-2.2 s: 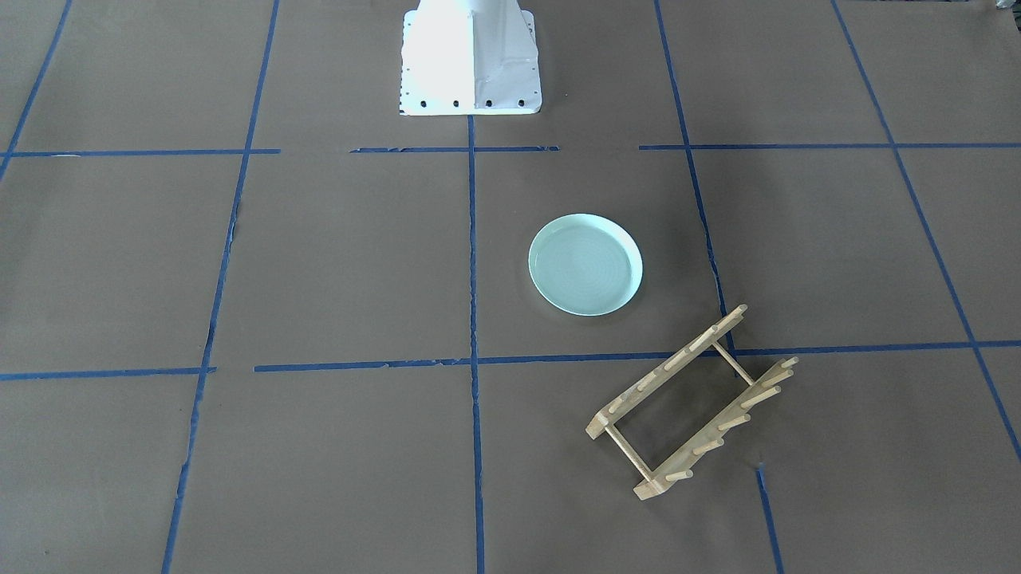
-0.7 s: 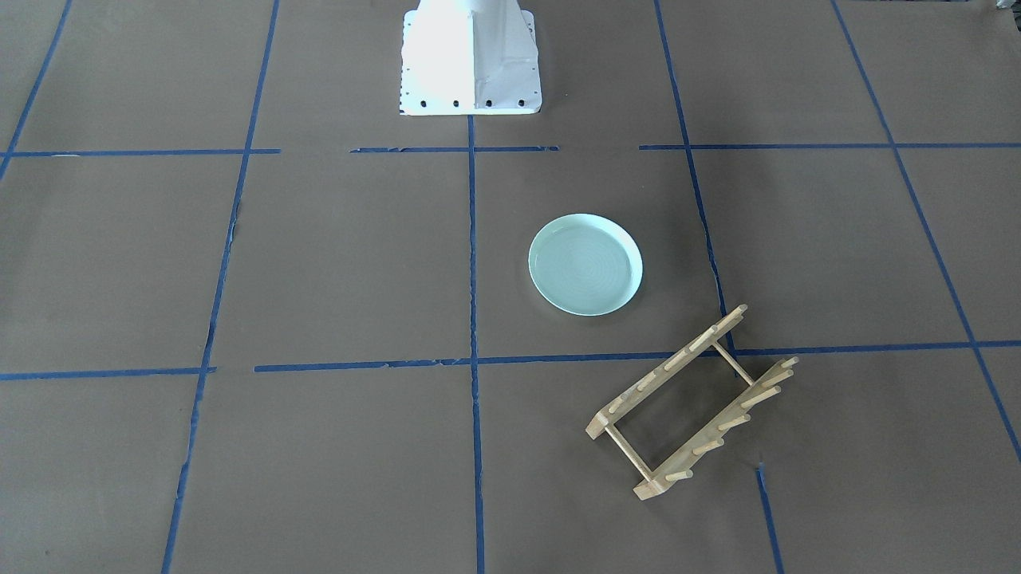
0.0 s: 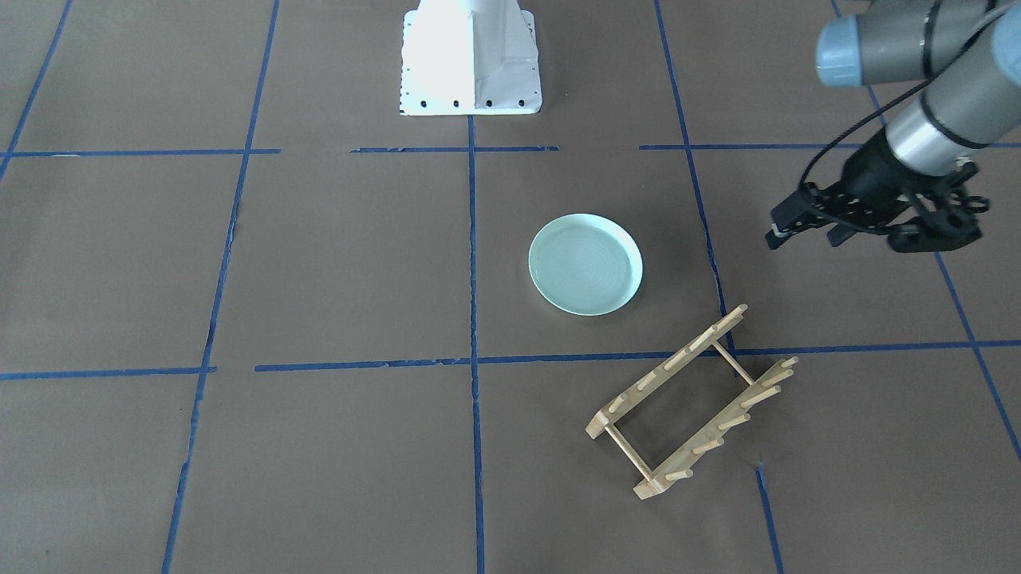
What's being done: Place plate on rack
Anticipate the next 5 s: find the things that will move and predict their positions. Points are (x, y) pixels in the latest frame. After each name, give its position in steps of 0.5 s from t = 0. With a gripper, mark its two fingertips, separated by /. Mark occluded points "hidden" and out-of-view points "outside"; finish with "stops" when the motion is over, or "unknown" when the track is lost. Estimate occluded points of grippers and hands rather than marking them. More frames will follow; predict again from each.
pale green plate: (585, 265) (585, 265) (585, 265) (585, 265) (585, 265) (585, 265) (579, 265) (570, 265) (604, 292) (671, 342) (696, 371)
robot's left gripper: (839, 239)/(782, 240) (660, 242)/(607, 253) (580, 258)/(529, 272) (563, 274)/(514, 287) (560, 278)/(516, 290) (544, 283)/(527, 287) (529, 278)/(525, 279) (514, 255)/(512, 255) (568, 261)/(566, 261) (666, 304)/(666, 304) (716, 354)/(715, 353)

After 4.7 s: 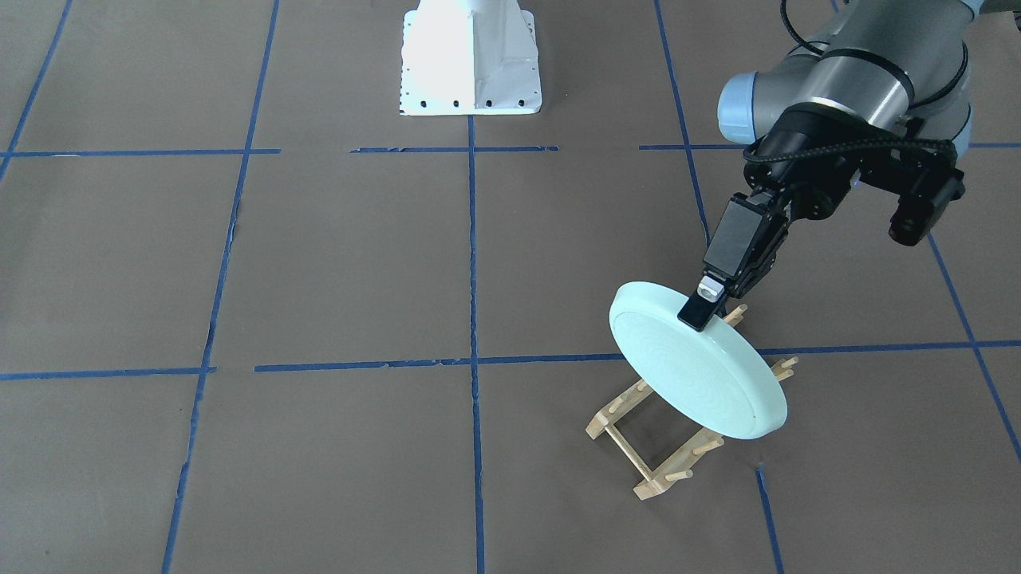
pale green plate: (697, 360) (696, 378) (695, 395) (690, 410) (683, 421) (676, 423) stops
robot's left gripper: (686, 321)/(686, 321) (722, 370)/(722, 370) (696, 377)/(695, 377) (681, 389)/(680, 388) (669, 403)/(668, 403) (663, 405)/(662, 405) (681, 408)/(662, 405) (816, 365)/(762, 362) outside/(934, 319) outside outside

